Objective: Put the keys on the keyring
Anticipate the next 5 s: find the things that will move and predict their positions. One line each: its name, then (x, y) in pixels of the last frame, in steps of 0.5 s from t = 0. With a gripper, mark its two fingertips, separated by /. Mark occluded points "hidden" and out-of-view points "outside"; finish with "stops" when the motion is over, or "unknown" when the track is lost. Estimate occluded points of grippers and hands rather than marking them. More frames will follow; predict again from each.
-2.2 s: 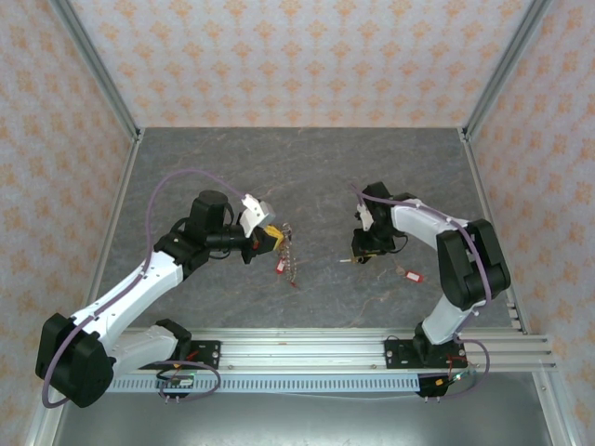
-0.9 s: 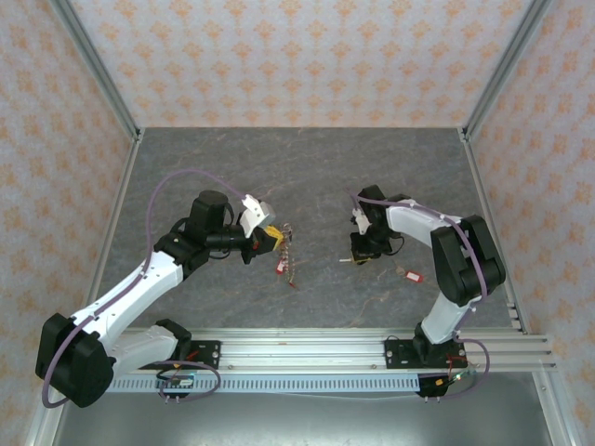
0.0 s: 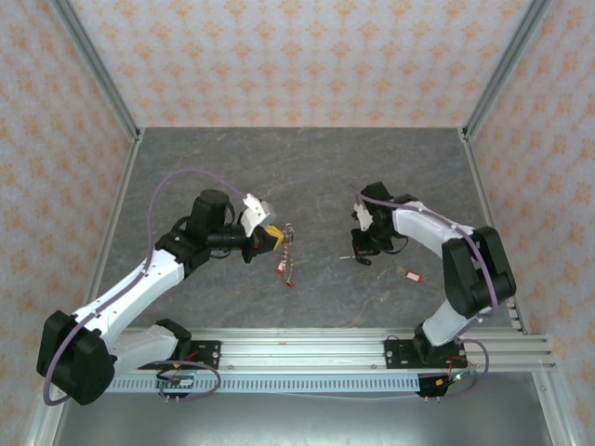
large metal keyring disc: (288, 253) (294, 252) (299, 253) (301, 254) (302, 255) (303, 256) (303, 256) (302, 257) (306, 257) (307, 258) (308, 264)
key with black tag: (357, 259) (341, 243) (321, 245) (312, 243) (306, 242) (304, 242) (303, 242) (304, 241) (306, 241) (304, 244) (306, 248)
robot's left gripper: (283, 237)/(283, 237) (290, 236)/(290, 236) (295, 239)/(295, 239) (296, 239)/(296, 239) (297, 241)/(297, 241) (297, 243)/(297, 243) (299, 242)/(299, 242) (298, 245)/(298, 245) (299, 245)/(299, 245) (300, 245)/(300, 245) (301, 252)/(301, 252)
robot's right gripper: (358, 254)/(358, 254) (343, 238)/(343, 238) (324, 240)/(324, 240) (313, 238)/(313, 238) (307, 235)/(307, 235) (305, 237)/(305, 237) (304, 237)/(304, 237) (307, 234)/(307, 234) (309, 238)/(309, 238) (315, 242)/(318, 237) (312, 253)/(313, 248)

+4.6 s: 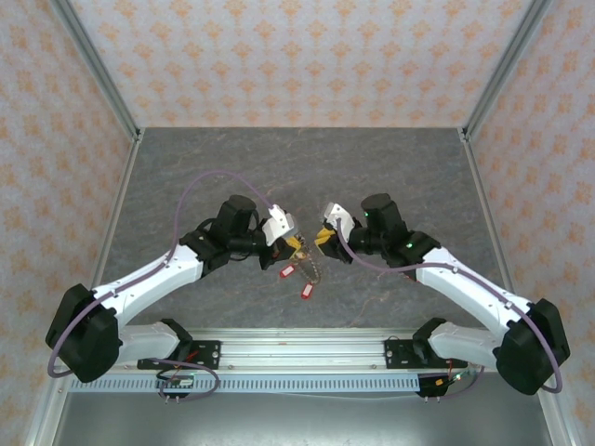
robot's right gripper: (317, 242)/(319, 237) (311, 253)/(312, 248) (308, 253)/(308, 248) (307, 252)/(307, 244) (308, 251)/(308, 251) stops

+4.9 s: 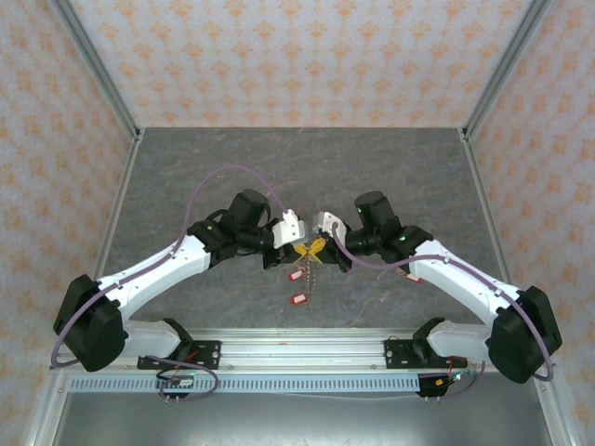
robot's left gripper: (305, 250)/(306, 252) (309, 251)/(309, 251) (307, 245)/(308, 250) (306, 242)/(307, 248) (306, 243)/(306, 249) (306, 246)/(306, 246) (309, 247)/(309, 247) (311, 244)/(311, 244) (308, 238)/(309, 243) (308, 246)/(308, 251) (310, 245)/(310, 250)

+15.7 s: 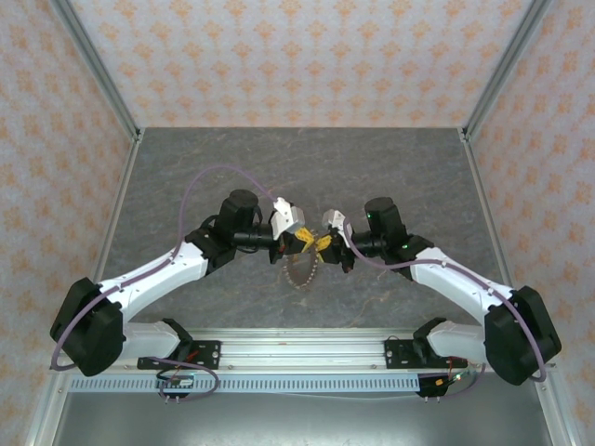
large metal keyring disc: (303, 258) (313, 257) (301, 258) (294, 262) (301, 273) (306, 276) stops
key with black tag: (316, 248) (317, 250) (310, 249) (305, 250) (321, 263) (334, 273) (342, 282) stops
robot's left gripper: (313, 239)/(313, 239) (307, 244)/(307, 244) (300, 243)/(300, 243) (299, 244)/(299, 244) (322, 262)/(322, 262) (331, 264)/(332, 270) (302, 222)/(312, 232) (265, 228)/(296, 229) (278, 260)/(290, 258) (282, 271)/(286, 270) (285, 267)/(286, 267)
robot's right gripper: (313, 251)/(313, 251) (319, 250)/(319, 250) (326, 240)/(330, 232) (345, 223)/(353, 217) (361, 220)/(369, 219) (366, 230)/(376, 232) (349, 240)/(358, 242) (333, 254)/(342, 256) (328, 262)/(337, 264) (327, 266)/(334, 268) (326, 265)/(328, 266)

